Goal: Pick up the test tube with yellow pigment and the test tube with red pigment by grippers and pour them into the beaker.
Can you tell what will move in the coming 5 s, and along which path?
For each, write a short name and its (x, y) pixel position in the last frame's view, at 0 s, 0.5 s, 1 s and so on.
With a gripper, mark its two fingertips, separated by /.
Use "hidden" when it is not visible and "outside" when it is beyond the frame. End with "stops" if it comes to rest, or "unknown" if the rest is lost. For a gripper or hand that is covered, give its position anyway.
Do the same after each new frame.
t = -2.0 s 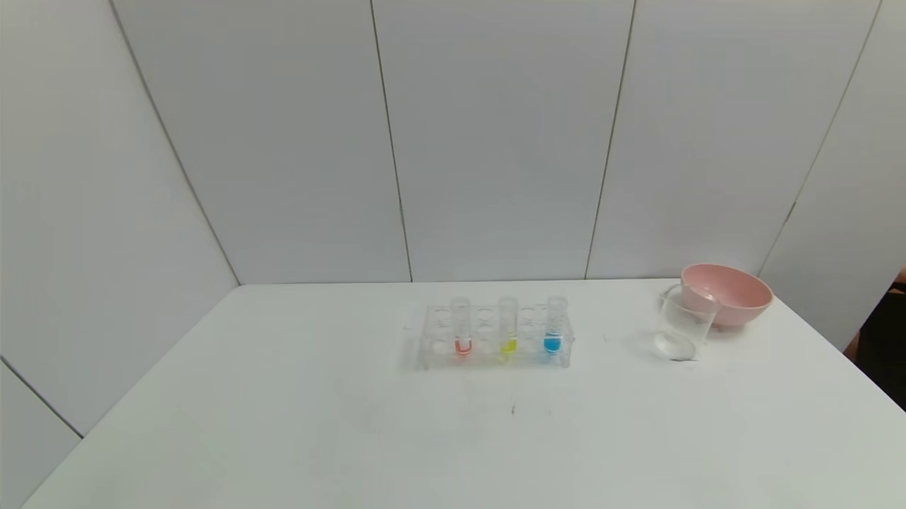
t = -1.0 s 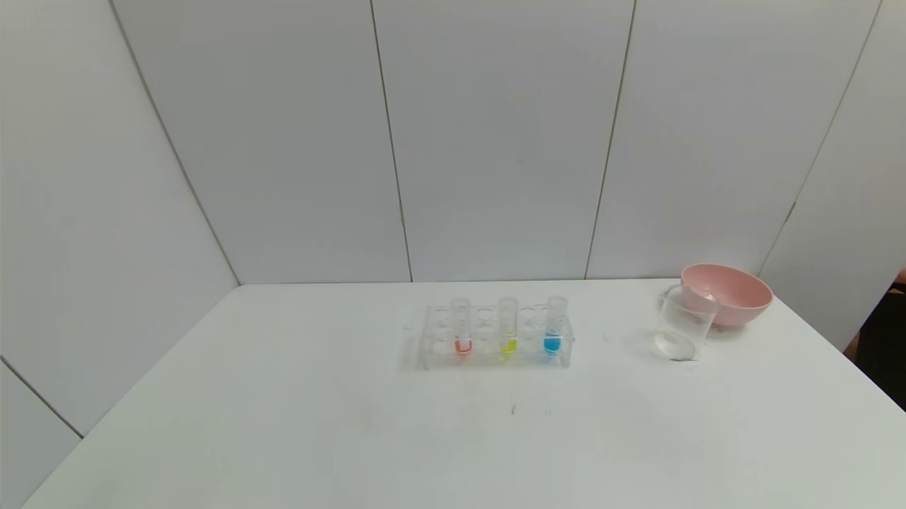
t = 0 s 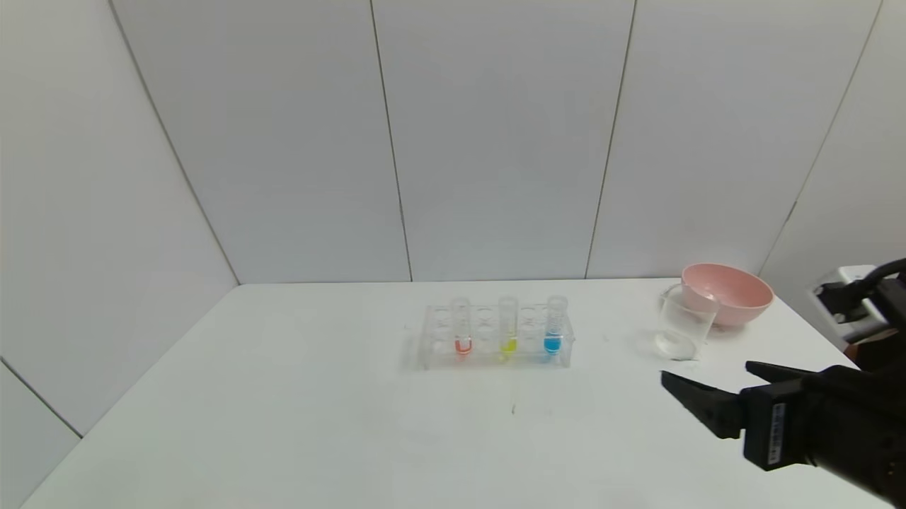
robot's right gripper: (681, 374)/(761, 364) (546, 387)/(631, 369) (459, 379)/(543, 361) (418, 357)/(492, 346) (423, 334)/(488, 327) (430, 317)/(489, 312) (432, 318)/(490, 314) (440, 315)/(482, 312) (454, 315)/(469, 314) (454, 314)/(469, 313) (449, 287)/(466, 286)

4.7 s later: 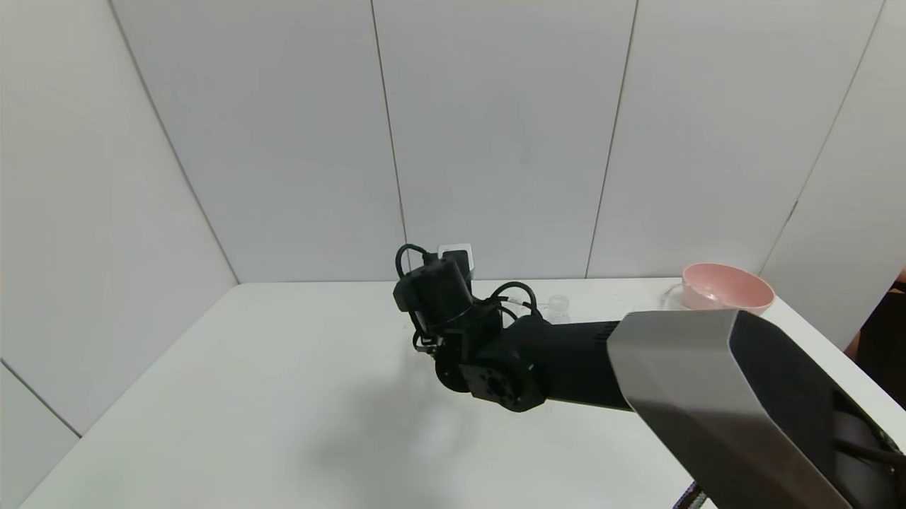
test tube with red pigment: hidden hidden hidden hidden (638, 325) (723, 308) (739, 291) (753, 279) (759, 289) (779, 289) (778, 287)
robot's right gripper: (453, 306)/(468, 304) (447, 271)/(465, 270) (453, 271)/(471, 269) (499, 320)/(517, 314) (620, 318)/(635, 310) (727, 304)/(741, 295) (749, 274)/(762, 264) (734, 272)/(745, 262) (742, 285)/(751, 273) (759, 286)/(766, 273) (761, 288)/(766, 274)

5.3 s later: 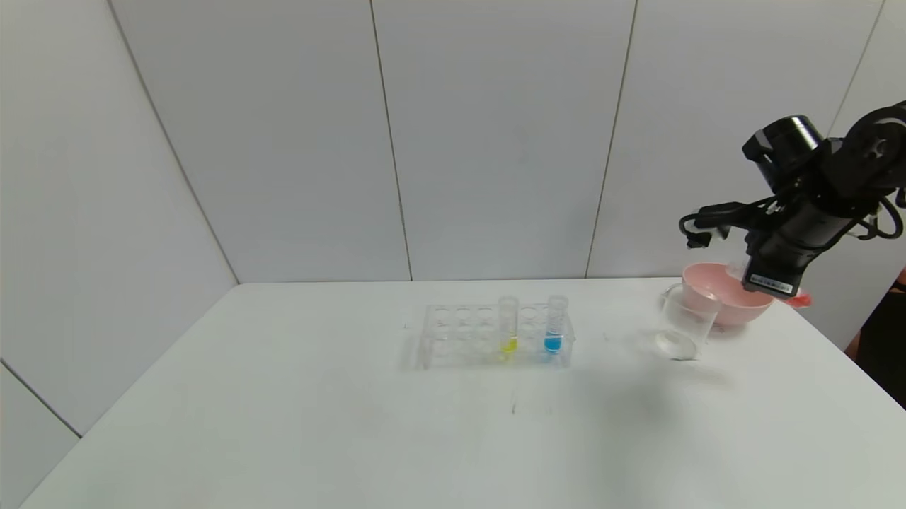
test tube with red pigment: (770, 286) (771, 284) (770, 285) (770, 286) (773, 285) (776, 282) (777, 280) (764, 270) (777, 251) (782, 237) (781, 225)
robot's right gripper: (752, 286)/(757, 271) (749, 285)/(753, 270) (749, 288)/(753, 272) (753, 289)/(756, 273) (753, 289)/(755, 273) (759, 286)/(759, 269) (759, 285)/(759, 268) (742, 275)/(745, 259) (761, 242)/(774, 233) (785, 225)/(801, 224) (771, 203)/(788, 202)

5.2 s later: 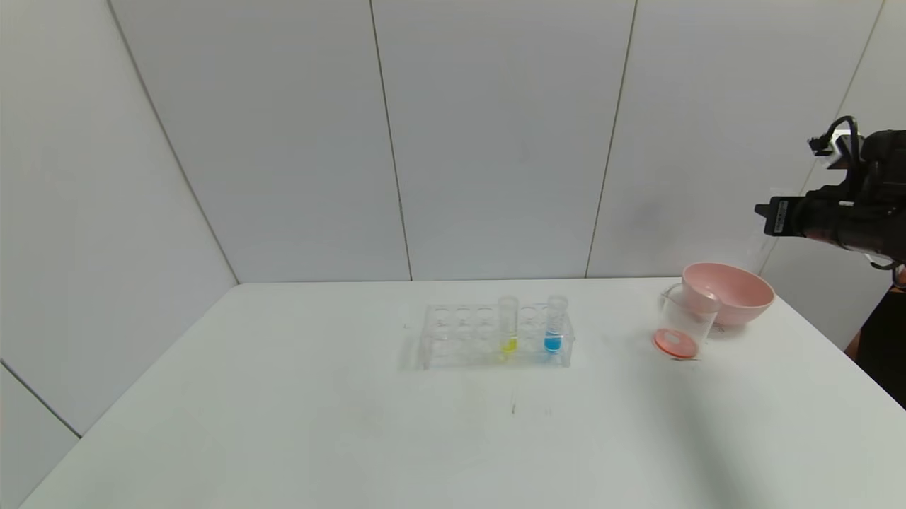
test tube with red pigment: (780, 221) (746, 238) (729, 248) (714, 272) (704, 289) stops
robot's right gripper: (758, 211)/(774, 211) (733, 225)/(748, 227) (727, 234)/(741, 236) (725, 233)/(751, 236) (717, 231)/(761, 235) (708, 230)/(761, 234) (690, 276)/(758, 277) (649, 336)/(735, 339) (560, 373)/(646, 366) (501, 354)/(578, 350) (480, 336)/(546, 334)

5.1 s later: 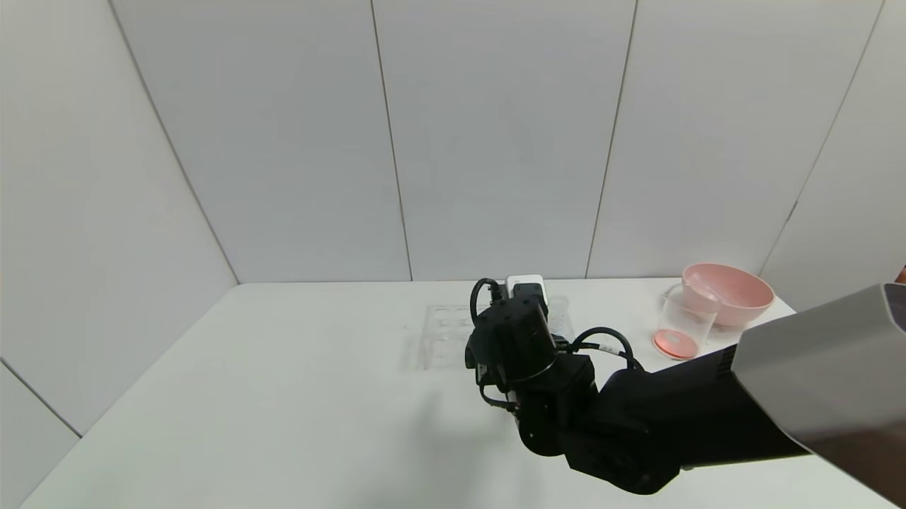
robot's right gripper: (479, 334)/(543, 331) (477, 320)/(536, 316) (477, 316)/(535, 313) (478, 315)/(536, 312) (485, 316)/(530, 314) (501, 316)/(516, 315) (500, 310)/(515, 309) (504, 270)/(521, 268) (507, 245)/(525, 244) (520, 268)/(538, 265) (651, 274)/(665, 269)

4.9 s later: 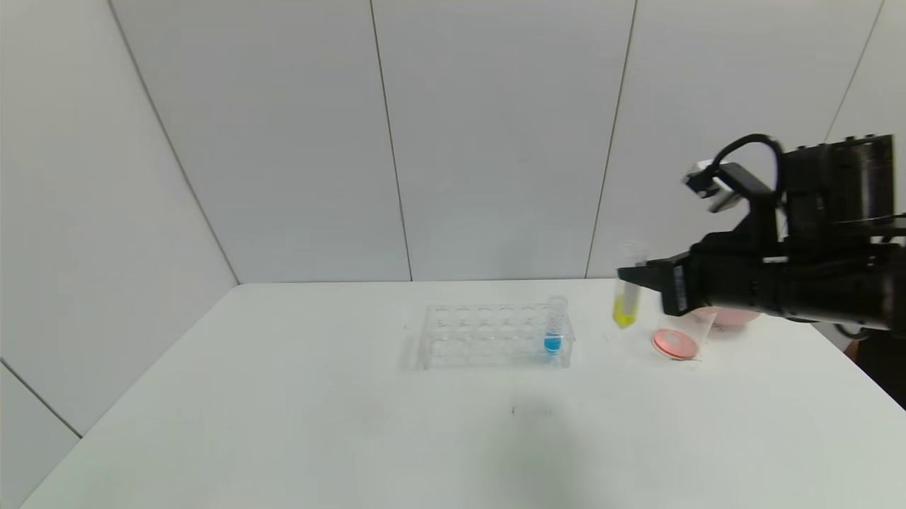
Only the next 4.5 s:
test tube with yellow pigment: (628, 284) (735, 278) (805, 271) (781, 269) (765, 270) (754, 262) (761, 265) (762, 266) (763, 267) (764, 275)
robot's right gripper: (630, 272)/(644, 267) (775, 272)/(786, 265) (803, 263)/(813, 254) (773, 255)/(781, 247) (755, 262)/(762, 253) (743, 256)/(750, 246) (747, 258)/(753, 247) (756, 268)/(760, 256) (750, 268)/(752, 254) (748, 277)/(749, 262)

